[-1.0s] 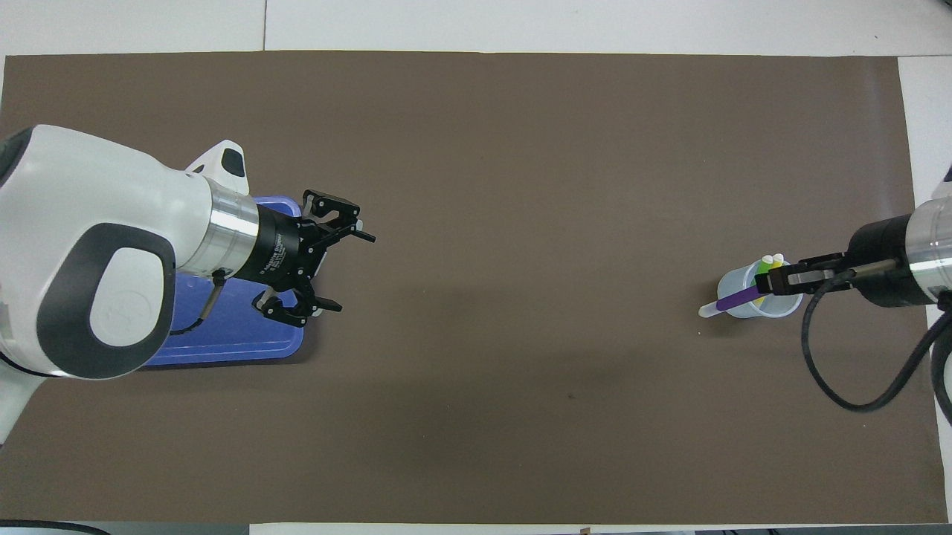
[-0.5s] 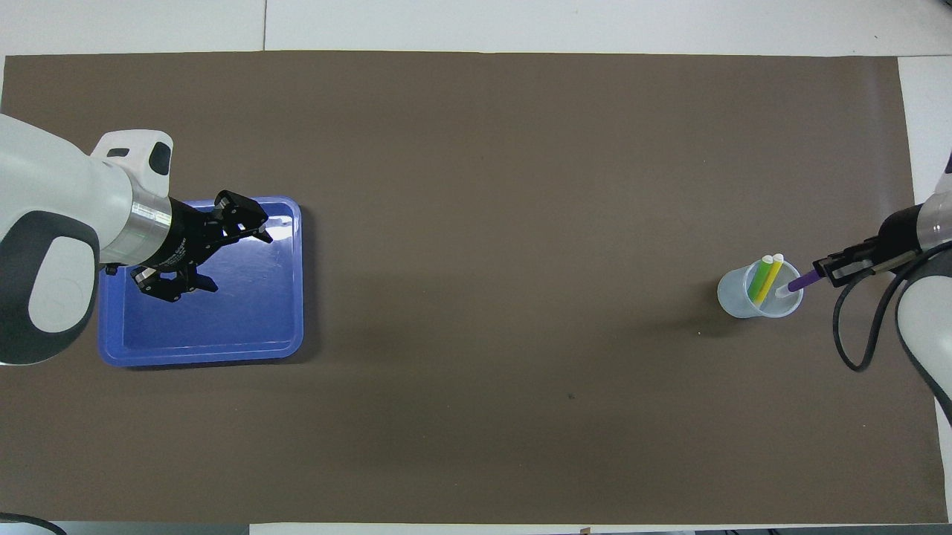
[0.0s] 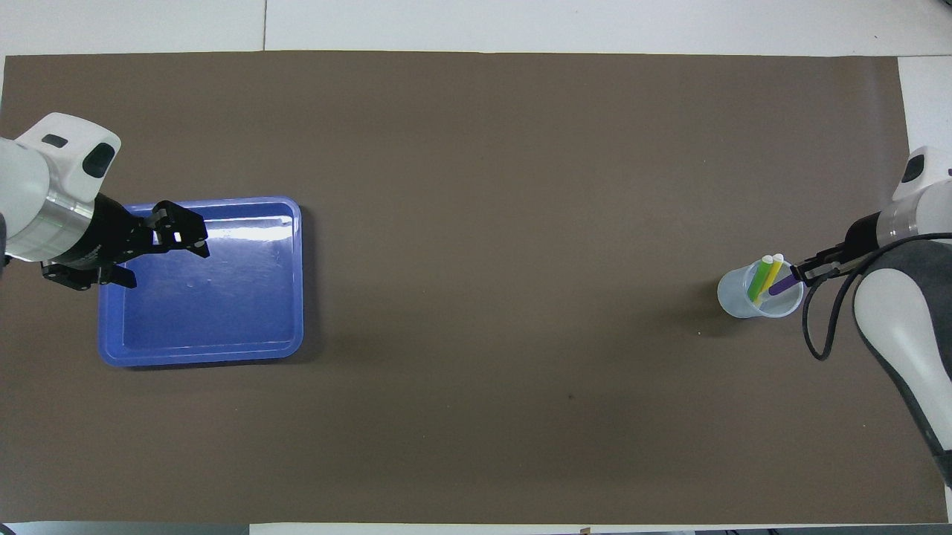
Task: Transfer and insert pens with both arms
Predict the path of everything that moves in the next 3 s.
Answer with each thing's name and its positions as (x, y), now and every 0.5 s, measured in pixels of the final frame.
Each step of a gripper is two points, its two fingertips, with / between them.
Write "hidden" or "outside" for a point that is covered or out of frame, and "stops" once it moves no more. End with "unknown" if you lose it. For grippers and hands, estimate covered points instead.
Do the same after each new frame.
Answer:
robot's left gripper: (202, 252)/(134, 279) (154, 290)/(71, 302) (161, 265)/(82, 274) (174, 267)/(97, 274) (176, 267)/(99, 274) stops
robot's right gripper: (804, 269)/(793, 274) (862, 247)/(805, 271) outside/(897, 275) outside/(893, 272) outside/(882, 270) outside/(885, 266) outside/(901, 259)

